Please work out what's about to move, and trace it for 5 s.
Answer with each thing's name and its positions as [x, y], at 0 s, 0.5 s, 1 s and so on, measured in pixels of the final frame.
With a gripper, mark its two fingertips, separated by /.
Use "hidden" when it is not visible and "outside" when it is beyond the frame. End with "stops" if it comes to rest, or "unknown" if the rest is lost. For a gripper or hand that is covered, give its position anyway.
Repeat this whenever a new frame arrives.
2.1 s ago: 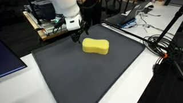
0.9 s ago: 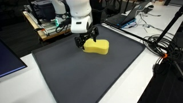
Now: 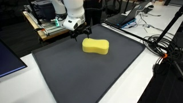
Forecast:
gripper: [76, 41]/[87, 38] [79, 41]/[89, 39] [81, 43]/[90, 42] [83, 44]/[91, 43] [85, 45]/[90, 44] [87, 45]/[88, 45] [87, 45]/[88, 45] [88, 45]/[88, 45] [88, 45]/[88, 45] [86, 45]/[89, 44] [82, 43]/[91, 42]

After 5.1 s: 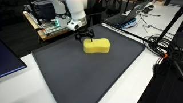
gripper: [82, 43]/[91, 41] [80, 40]/[90, 38] [83, 32]/[94, 30] [89, 29]/[100, 29] [90, 33]/[100, 35] [88, 35]/[98, 39] [86, 37]/[95, 42] [86, 36]/[95, 41] [84, 41]/[95, 44] [82, 48]/[94, 49] [79, 52]/[90, 51]

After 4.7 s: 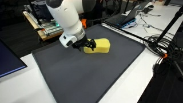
gripper: [80, 50]/[92, 50] [79, 51]/[91, 51] [71, 51]/[81, 48] [63, 48]/[71, 44] [65, 45]/[73, 41] [70, 43]/[78, 38] [72, 44]/[79, 39] [71, 44]/[77, 38] [74, 40]/[81, 36] [76, 39]/[83, 35] [77, 37]/[85, 34]

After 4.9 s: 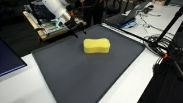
gripper: [78, 37]/[85, 34] [79, 32]/[87, 29] [88, 23]/[98, 18] [98, 18]/[105, 13] [101, 23]/[107, 18] [102, 32]/[107, 26] [96, 40]/[104, 34] [93, 42]/[102, 37] [93, 42]/[103, 36] [93, 41]/[103, 37] [87, 44]/[98, 41]

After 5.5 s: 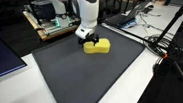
gripper: [83, 47]/[93, 46] [82, 47]/[93, 46] [83, 48]/[93, 47] [84, 50]/[93, 48] [82, 50]/[92, 47] [82, 50]/[91, 47] [84, 50]/[91, 47] [86, 48]/[89, 47] stops

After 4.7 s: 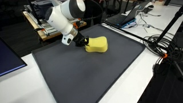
gripper: [87, 47]/[88, 47] [87, 47]/[88, 47] [87, 47]/[88, 47] [87, 47]/[88, 47] [86, 47]/[89, 46] [82, 47]/[89, 44] [81, 42]/[91, 38] [87, 35]/[98, 34] [89, 33]/[101, 35] [88, 37]/[100, 39] [86, 46]/[97, 46]

